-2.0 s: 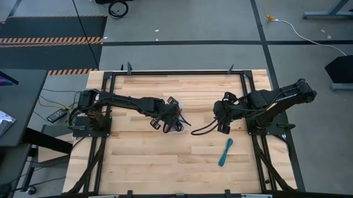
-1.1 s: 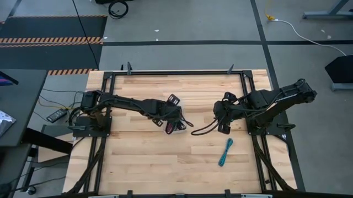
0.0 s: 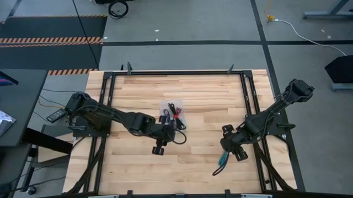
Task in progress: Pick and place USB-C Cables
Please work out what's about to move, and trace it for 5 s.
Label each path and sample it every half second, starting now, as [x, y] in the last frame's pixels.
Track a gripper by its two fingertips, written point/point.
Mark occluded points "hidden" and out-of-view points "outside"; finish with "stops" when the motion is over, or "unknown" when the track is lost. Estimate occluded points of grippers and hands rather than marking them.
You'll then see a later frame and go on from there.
teal coiled cable: [226, 152] [225, 152] [225, 151] [223, 149] [210, 140] [190, 126] [179, 119] [173, 119] stops
robot's left gripper: [172, 136]/[171, 141] [170, 142]/[169, 147] [169, 144]/[168, 150] [170, 143]/[169, 148] [165, 135]/[165, 140] [152, 126]/[153, 131] [150, 132]/[151, 137] [153, 135]/[155, 140] [154, 136]/[156, 141] [158, 129]/[160, 133] [167, 132]/[169, 137]
robot's right gripper: [229, 152]/[226, 145] [230, 156]/[225, 146] [230, 154]/[226, 145] [226, 148]/[226, 147] [216, 139]/[216, 138] [190, 120]/[190, 120] [177, 117]/[177, 117] [175, 113]/[174, 112] [176, 115]/[174, 113] [173, 102]/[172, 98] [184, 100]/[184, 95]

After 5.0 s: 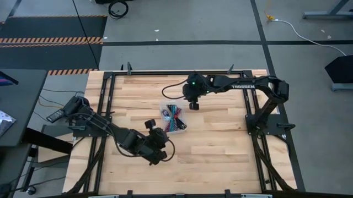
teal coiled cable: [173, 118] [173, 118] [174, 117] [180, 115] [180, 121] stops
clear plastic container: [173, 117] [173, 117] [174, 116] [180, 116] [180, 121] stops
black cable with red strap: [176, 117] [176, 117] [178, 117] [184, 117] [183, 122] stops
maroon coiled cable: [173, 120] [173, 120] [175, 119] [180, 118] [180, 123] stops
dark purple cable with light blue strap: [169, 119] [169, 119] [171, 118] [176, 117] [176, 121] stops
robot's left gripper: [167, 132]/[169, 137] [170, 130]/[172, 135] [169, 126]/[171, 131] [168, 125]/[169, 130] [169, 117]/[170, 122] [169, 133]/[168, 137] [167, 136]/[166, 140] [170, 132]/[169, 137] [171, 132]/[170, 136] [172, 136]/[170, 140] [172, 133]/[170, 137]
robot's right gripper: [184, 100]/[184, 95] [179, 103]/[178, 98] [181, 99]/[181, 98] [193, 102]/[193, 102] [196, 109]/[196, 108] [194, 113]/[194, 112] stops

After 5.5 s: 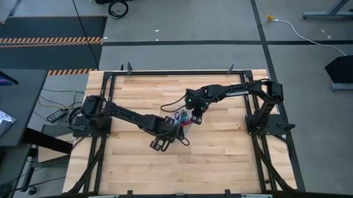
black cable with red strap: [181, 125] [181, 127] [181, 132] [181, 133] [181, 129] [181, 127] [182, 125] stops
dark purple cable with light blue strap: [175, 123] [176, 124] [177, 128] [179, 127] [180, 123] [181, 121] [183, 120] stops
robot's left gripper: [168, 135]/[168, 136] [168, 137]/[168, 137] [167, 140]/[166, 140] [166, 132]/[166, 132] [167, 124]/[167, 124] [167, 118]/[166, 118] [167, 119]/[166, 119] [168, 114]/[167, 114] [169, 118]/[168, 118] [172, 116]/[165, 118] [171, 113]/[166, 118]
robot's right gripper: [194, 116]/[194, 113] [187, 116]/[188, 111] [196, 117]/[194, 112] [199, 124]/[197, 119] [204, 127]/[201, 123] [204, 128]/[201, 124] [202, 128]/[199, 124] [200, 125]/[197, 121] [200, 127]/[197, 123] [200, 127]/[197, 123] [204, 121]/[202, 116]

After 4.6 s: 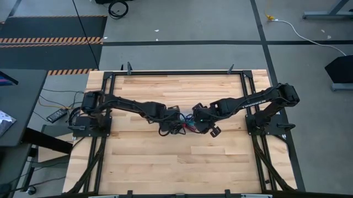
robot's left gripper: [172, 114]/[165, 116] [168, 114]/[165, 121] [159, 121]/[158, 127] [157, 122]/[157, 127] [162, 125]/[162, 125] [165, 123]/[165, 123] [166, 119]/[166, 119] [167, 118]/[167, 118] [166, 117]/[166, 117] stops
robot's right gripper: [201, 126]/[198, 122] [206, 119]/[205, 114] [211, 121]/[210, 116] [206, 120]/[205, 116] [206, 119]/[206, 118] [201, 121]/[201, 121] [198, 125]/[198, 124] [198, 122]/[198, 122] stops

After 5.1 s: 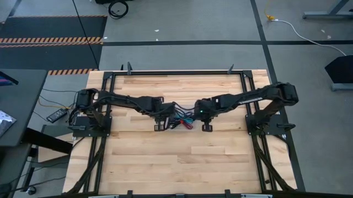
robot's left gripper: [164, 115]/[165, 117] [160, 113]/[160, 114] [173, 107]/[173, 109] [158, 102]/[158, 103] [148, 110]/[148, 110] [145, 112]/[145, 112] [136, 111]/[136, 111] [137, 111]/[137, 111] stops
robot's right gripper: [200, 120]/[200, 119] [205, 116]/[205, 116] [210, 114]/[210, 114] [225, 111]/[225, 111] [229, 112]/[229, 111] [224, 116]/[224, 116] [222, 118]/[222, 118] stops

